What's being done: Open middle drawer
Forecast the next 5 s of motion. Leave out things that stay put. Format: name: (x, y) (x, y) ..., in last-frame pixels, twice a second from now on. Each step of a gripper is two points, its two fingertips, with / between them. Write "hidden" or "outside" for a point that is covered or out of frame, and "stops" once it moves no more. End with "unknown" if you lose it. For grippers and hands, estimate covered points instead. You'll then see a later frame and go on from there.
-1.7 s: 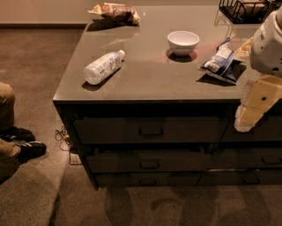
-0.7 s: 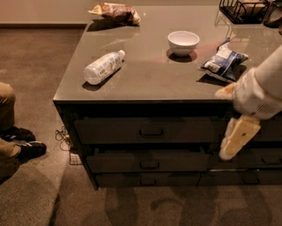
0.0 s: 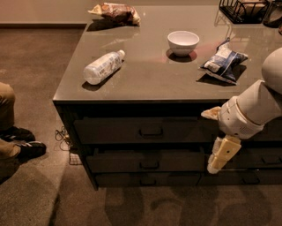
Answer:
robot gripper: (202, 114)/(212, 172) (195, 125)/(206, 180) (188, 138)/(199, 191) (181, 150)/(193, 201) (177, 156)/(189, 205) (174, 160)/(185, 207) (172, 159)/(181, 205) (171, 159)/(178, 204) (171, 156)/(178, 201) (171, 152)/(177, 195) (173, 148)/(178, 188)

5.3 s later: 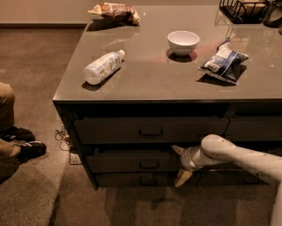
dark gray drawer with metal handle: (148, 159) (148, 159) (148, 163) (149, 170) (149, 173) stops
robot gripper: (172, 147)/(177, 186) (170, 149)/(172, 177) (170, 159)/(171, 179) (170, 172)/(172, 187) (170, 178)/(172, 191) (169, 180)/(171, 194) (169, 181)/(171, 195) (169, 181)/(171, 194) (169, 181)/(171, 194) (167, 173)/(172, 203) (167, 174)/(172, 205)

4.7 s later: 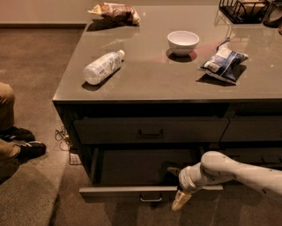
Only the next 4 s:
dark gray drawer with metal handle: (149, 175) (149, 175) (150, 177) (150, 180) (150, 182) (151, 183) stops
robot gripper: (167, 169)/(174, 209) (167, 177)/(170, 204) (168, 184)/(169, 202) (169, 191)/(170, 206) (169, 195)/(171, 211) (170, 197)/(172, 213) (170, 198)/(172, 214) (175, 188)/(181, 223) (186, 165)/(193, 216)

